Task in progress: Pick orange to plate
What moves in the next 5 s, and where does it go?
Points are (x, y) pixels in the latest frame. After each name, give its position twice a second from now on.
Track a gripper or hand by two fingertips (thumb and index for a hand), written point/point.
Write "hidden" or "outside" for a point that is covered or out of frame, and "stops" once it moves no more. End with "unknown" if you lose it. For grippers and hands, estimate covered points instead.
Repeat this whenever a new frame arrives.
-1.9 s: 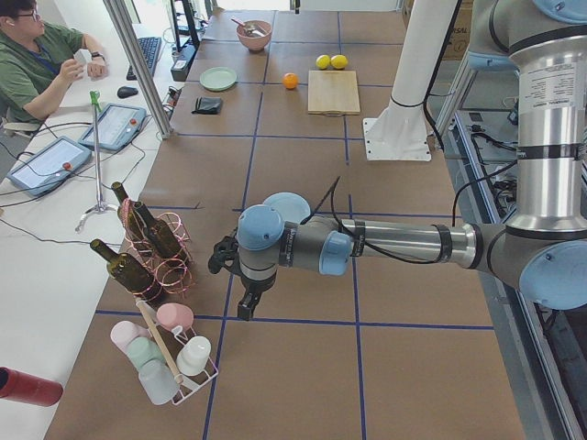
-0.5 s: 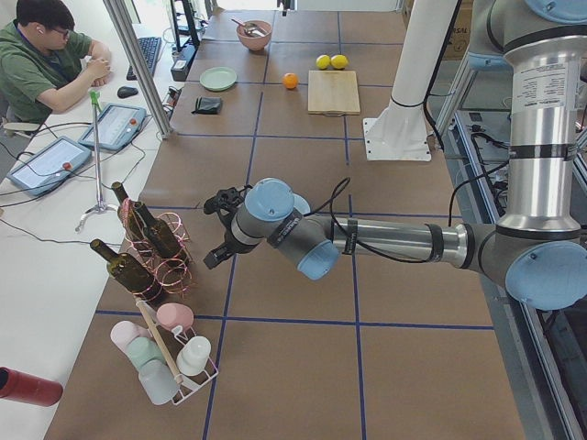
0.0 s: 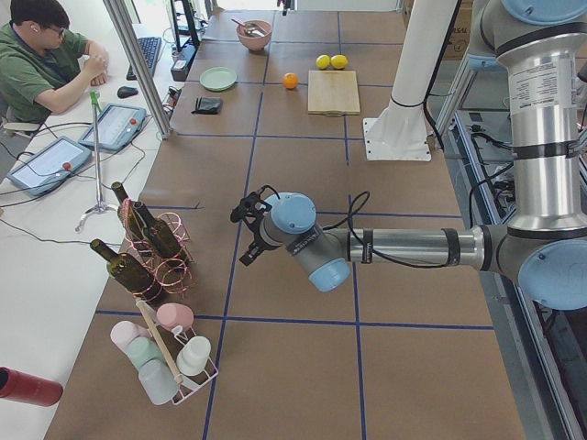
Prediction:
light blue plate: (286, 209) (284, 210) (283, 212) (279, 208) (272, 190) (264, 173) (269, 158) (277, 145) (283, 133) stops
robot's left gripper: (246, 256)/(267, 234) (266, 247)/(273, 226) (278, 240)/(280, 226) (279, 239)/(280, 229) (278, 228)/(278, 227) (264, 194)/(264, 194) (262, 148)/(262, 148) (280, 143)/(280, 143) (281, 147)/(281, 146) (278, 152)/(281, 136) (254, 165)/(265, 149)

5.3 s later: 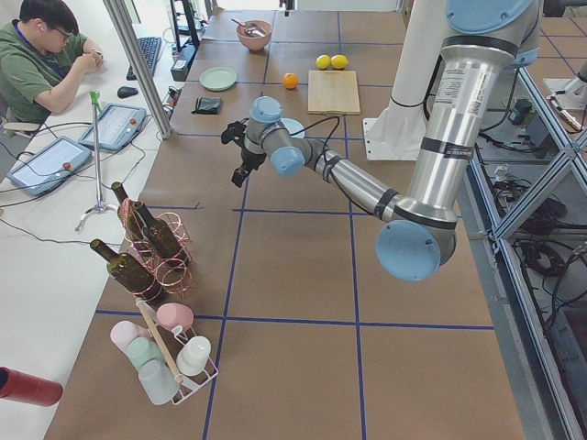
robot's left gripper: (239, 185)/(254, 170) (237, 242)/(255, 222) (255, 294)/(270, 266) (261, 304)/(275, 274) (256, 301)/(271, 272) (254, 297)/(270, 268) stops
robot's right gripper: (286, 20)/(280, 12) (286, 20)/(280, 12) (285, 20)/(280, 12) (282, 25)/(275, 17) (278, 57)/(273, 48) (282, 77)/(278, 68) (287, 82)/(283, 72) (290, 86)/(286, 75) (291, 89)/(287, 78) (290, 89)/(287, 80) (283, 97)/(281, 89)

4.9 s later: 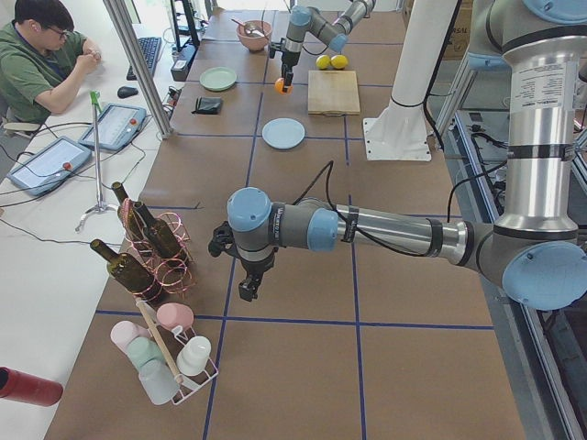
orange: (283, 85) (283, 103) (283, 121) (283, 129) stops
hand on the right: (88, 52)/(94, 58) (88, 52)/(94, 58) (88, 52)/(94, 58) (88, 52)/(94, 58) (92, 51)/(98, 56) (102, 50)/(109, 52) (105, 50)/(113, 51) (94, 55)/(99, 62) stops
robot's left gripper: (254, 296)/(269, 267) (253, 296)/(269, 267) (254, 296)/(269, 267) (254, 297)/(269, 268) (255, 299)/(270, 270) (259, 303)/(273, 274) (261, 305)/(275, 276) stops
robot's right gripper: (284, 94)/(282, 86) (281, 118)/(281, 108) (281, 136)/(282, 126) (282, 138)/(282, 125) (272, 122)/(272, 110) (260, 81)/(255, 71) (266, 40)/(260, 31) (286, 25)/(282, 15) (289, 23)/(286, 13) stops

